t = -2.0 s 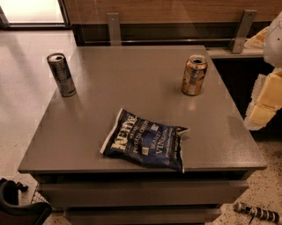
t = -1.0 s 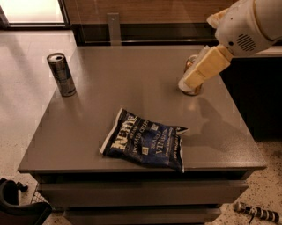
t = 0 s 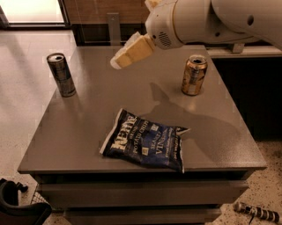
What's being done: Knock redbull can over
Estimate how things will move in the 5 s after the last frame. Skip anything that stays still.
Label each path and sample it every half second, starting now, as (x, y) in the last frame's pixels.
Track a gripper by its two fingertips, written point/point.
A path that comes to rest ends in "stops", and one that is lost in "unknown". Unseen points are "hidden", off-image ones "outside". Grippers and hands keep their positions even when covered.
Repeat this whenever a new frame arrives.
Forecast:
robot gripper: (114, 65)/(146, 1) (100, 73)/(133, 13) (97, 75)/(129, 18) (83, 83)/(115, 31) (70, 91)/(100, 44) (60, 92)/(92, 51) (53, 91)/(86, 54) (47, 89)/(78, 57) (50, 78)/(65, 65) (50, 77)/(63, 66) (49, 77)/(62, 67)

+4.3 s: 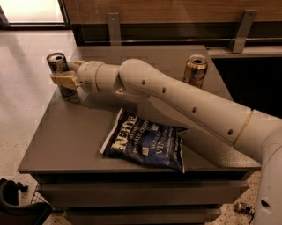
slim Red Bull can: (62, 75) (60, 76) (58, 72) (59, 65) (65, 62) (72, 64) (73, 69) (74, 76) (72, 83) (69, 87) (67, 87)
robot gripper: (51, 77)/(63, 66) (50, 77)/(62, 67) (48, 73)/(59, 62) (48, 69)/(59, 57) (55, 66)/(64, 55) (62, 70)/(70, 59) (64, 76)/(71, 64) (66, 84)/(72, 71) (64, 92)/(70, 78) (61, 96)/(67, 83) (59, 97)/(65, 83)

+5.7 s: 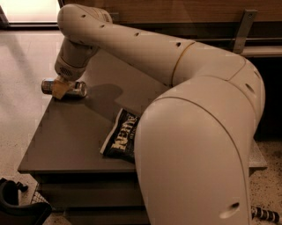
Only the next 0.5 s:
robot gripper: (56, 98)/(63, 84) (51, 107)/(66, 76)

